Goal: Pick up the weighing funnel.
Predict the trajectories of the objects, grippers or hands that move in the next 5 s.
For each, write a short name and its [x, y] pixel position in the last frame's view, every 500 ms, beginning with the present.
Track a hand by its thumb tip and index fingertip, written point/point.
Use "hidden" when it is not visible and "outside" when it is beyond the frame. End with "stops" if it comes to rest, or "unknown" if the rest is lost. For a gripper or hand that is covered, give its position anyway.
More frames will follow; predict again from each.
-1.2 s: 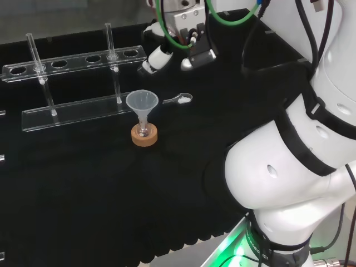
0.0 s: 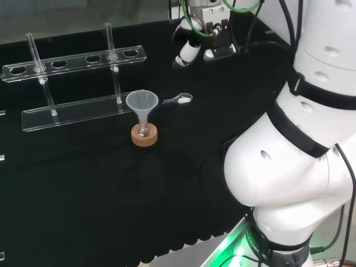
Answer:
white and black robot hand: [175, 66]/[174, 39] [180, 81]/[177, 59] [182, 93]/[180, 73] [182, 99]/[181, 80] [181, 103]/[181, 85] [181, 104]/[180, 88] [181, 104]/[180, 89] [181, 105]/[180, 91] [182, 106]/[180, 92] [182, 107]/[181, 95] [182, 107]/[182, 96]

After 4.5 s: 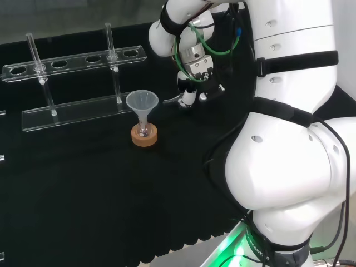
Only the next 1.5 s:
clear glass weighing funnel with white powder: [179, 99] [179, 100] [180, 96] [181, 84]
white and black robot hand: [182, 107]/[181, 95] [182, 107]/[182, 96] [183, 103]/[183, 91] [184, 92]/[184, 80]

